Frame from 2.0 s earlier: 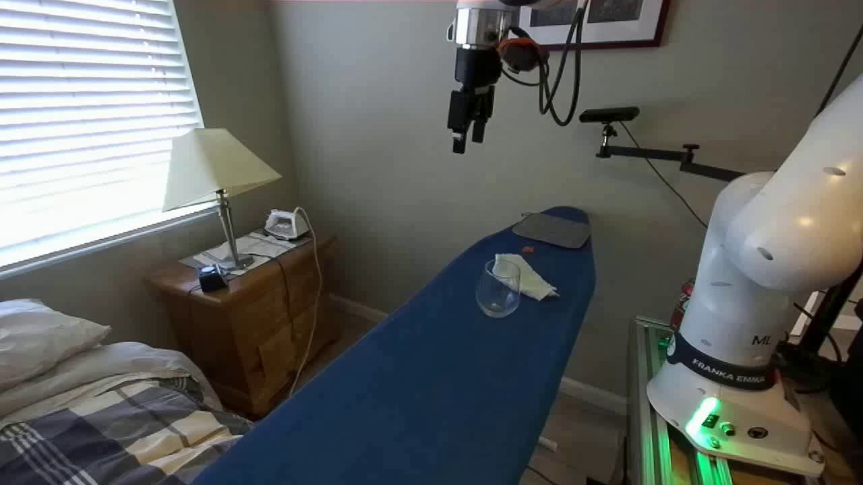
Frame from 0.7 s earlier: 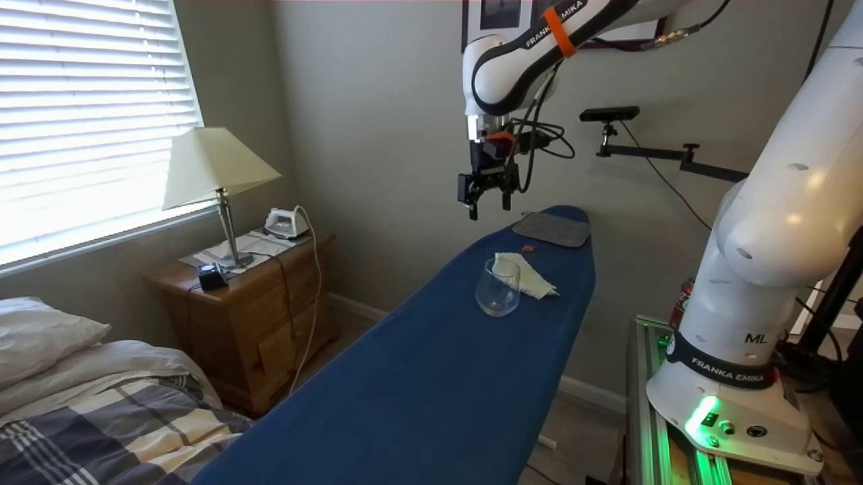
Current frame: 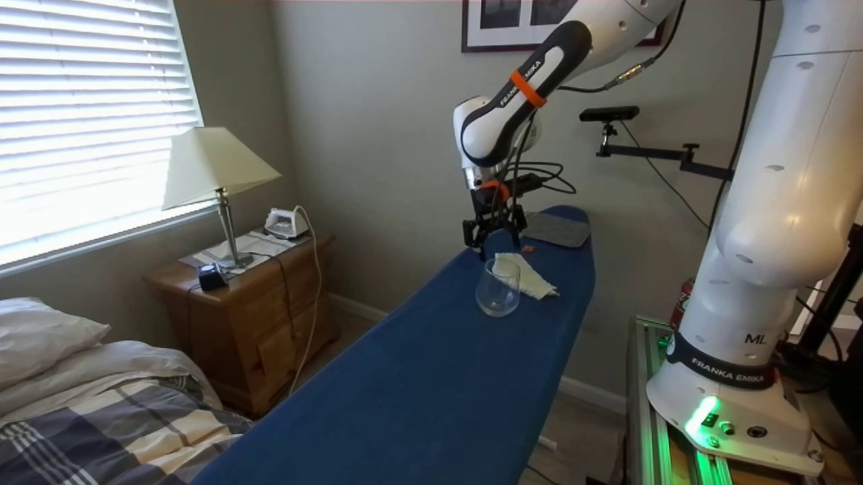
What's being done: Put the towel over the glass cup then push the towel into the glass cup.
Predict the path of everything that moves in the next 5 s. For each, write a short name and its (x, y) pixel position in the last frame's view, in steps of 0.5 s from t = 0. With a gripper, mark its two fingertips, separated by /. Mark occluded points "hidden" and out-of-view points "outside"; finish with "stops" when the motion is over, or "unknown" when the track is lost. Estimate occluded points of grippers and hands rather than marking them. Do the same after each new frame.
white towel: (523, 276) (523, 276) (514, 271) (502, 259) (490, 241) (481, 228) (486, 235) (494, 248) (499, 264) (499, 274) (500, 279)
gripper: (517, 248)/(485, 260) (516, 263)/(496, 271) (499, 263)/(496, 264) (488, 246)/(487, 246) (483, 216)/(481, 216) (480, 188)/(478, 188) (483, 198)/(482, 199) (490, 213)/(489, 214) (496, 228)/(495, 229) (490, 243)/(489, 244) (489, 252)/(484, 257)

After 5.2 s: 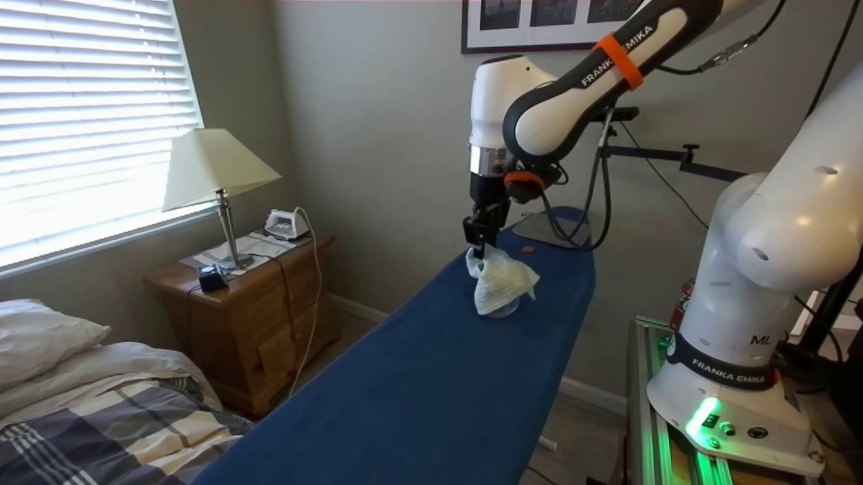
gripper: (490, 248)/(479, 256) (487, 226)/(465, 241) (497, 234)/(484, 247) (501, 251)/(498, 254) (500, 263)/(500, 263) (491, 269)/(491, 269) (488, 277)/(488, 277) (486, 276)/(486, 276) (483, 267)/(483, 267) (482, 256)/(482, 256) (493, 263)/(493, 264)

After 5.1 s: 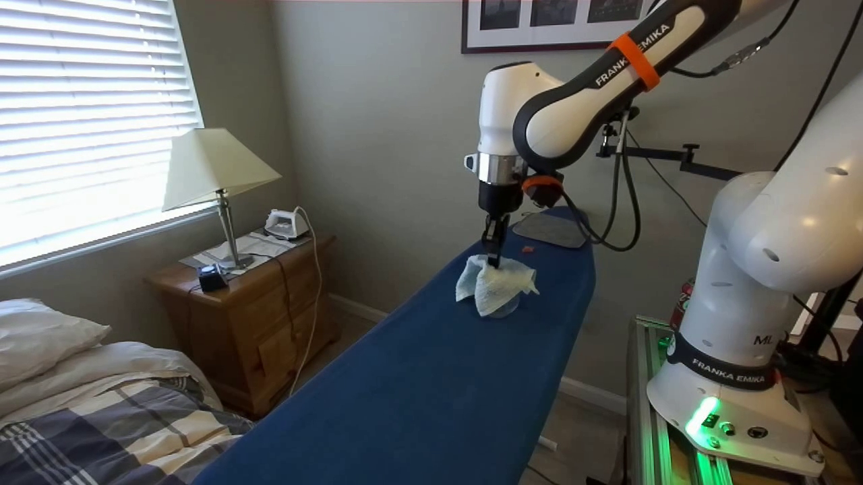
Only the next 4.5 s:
gripper: (493, 265)/(493, 266) (489, 281)/(489, 281) (485, 281)/(485, 282) (483, 281)/(483, 282) (487, 275)/(487, 275) (489, 266)/(489, 266) (487, 257)/(487, 257) (488, 246)/(488, 247) (495, 234)/(491, 240) (504, 219)/(495, 233)

